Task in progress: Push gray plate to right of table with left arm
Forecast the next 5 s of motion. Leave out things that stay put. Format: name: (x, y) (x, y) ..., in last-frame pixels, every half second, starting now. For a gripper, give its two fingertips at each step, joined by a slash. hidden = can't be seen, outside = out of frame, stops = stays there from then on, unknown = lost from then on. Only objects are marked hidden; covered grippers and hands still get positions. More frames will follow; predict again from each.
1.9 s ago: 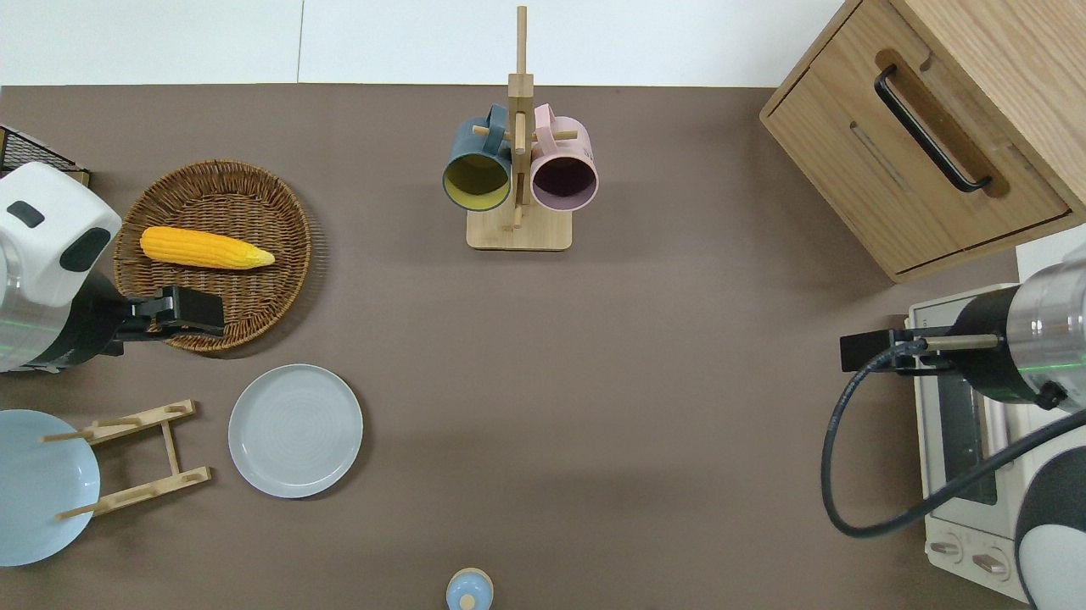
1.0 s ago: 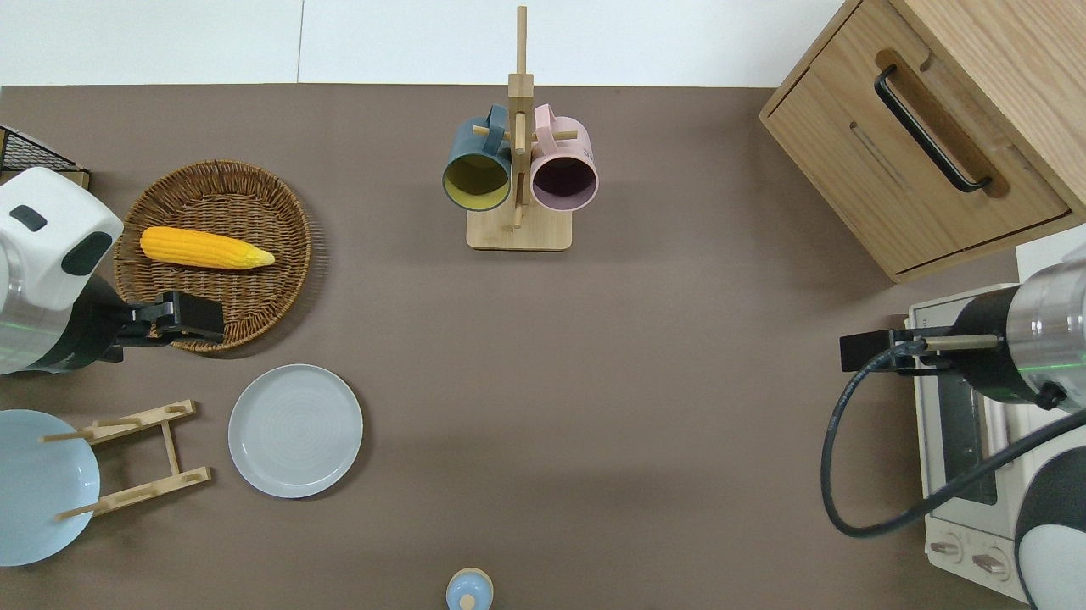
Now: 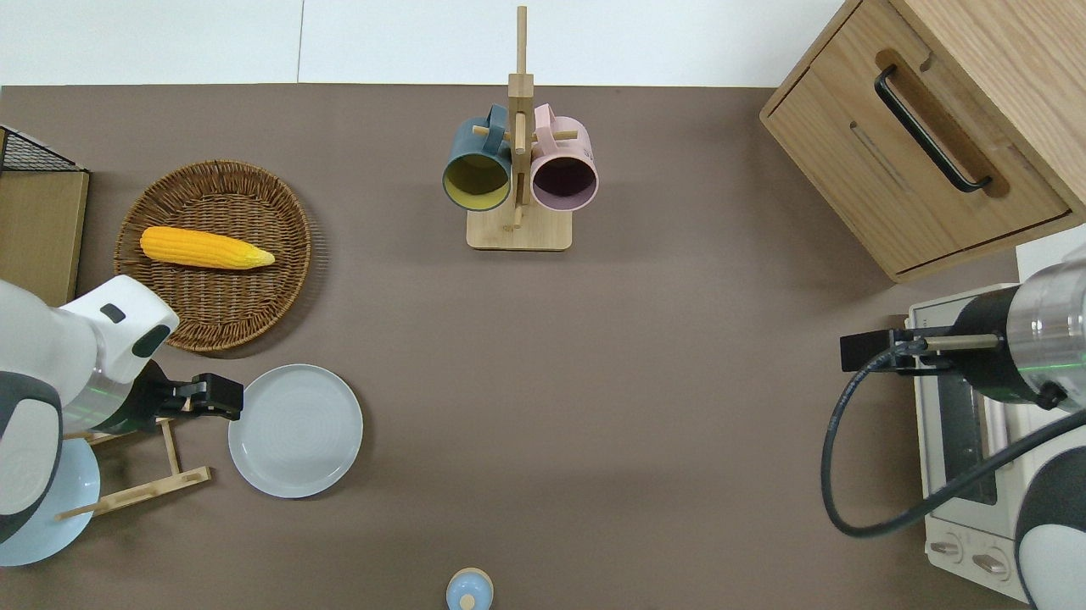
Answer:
gray plate: (295, 430) (295, 430) (295, 430) (295, 430) (295, 430) (295, 430) (295, 430) (299, 429) (300, 429) (333, 430) (393, 435)
robot's left gripper: (234, 411)/(155, 424) (242, 437)/(170, 452) (253, 446)/(185, 463) (265, 456)/(205, 476) (263, 457)/(207, 475) (264, 451)/(215, 465) (265, 444)/(225, 454) (250, 445)/(244, 447) (248, 444)/(245, 445) (271, 443)/(269, 444) (337, 449)/(335, 450)

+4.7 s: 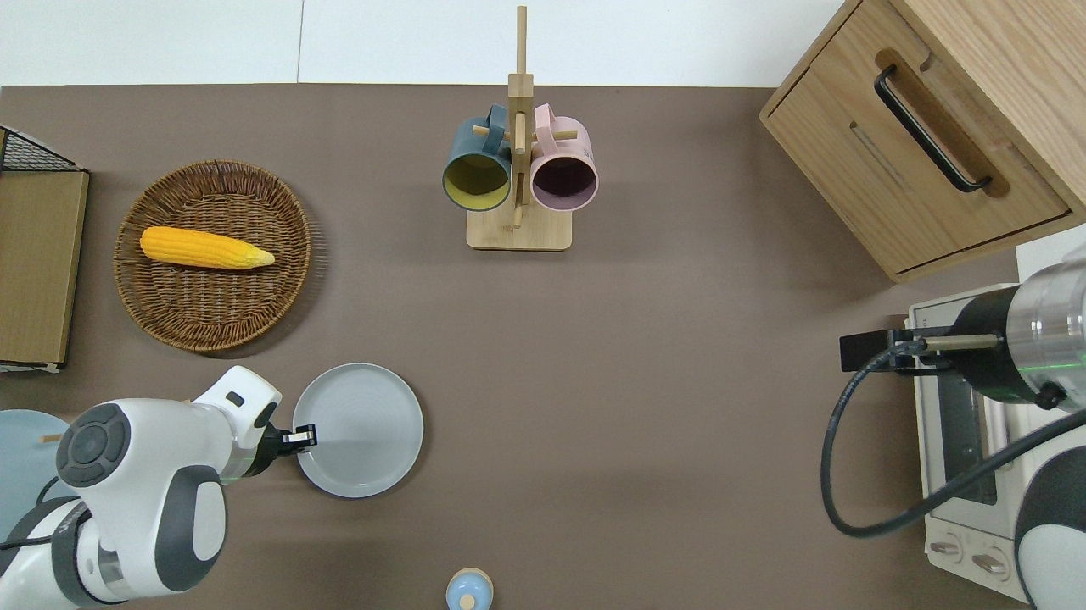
gray plate: (358, 430) (423, 438) (488, 446) (531, 447) (570, 447) (608, 447) (618, 441) stops
robot's left gripper: (303, 445)/(301, 446) (351, 452)/(349, 453) (429, 468)/(426, 469) (480, 477)/(477, 478) (523, 482)/(521, 483) (560, 477)/(557, 478) (575, 466)/(556, 476) (556, 444)/(509, 478) (470, 407)/(408, 441) (330, 365)/(256, 380) (254, 341)/(168, 348)

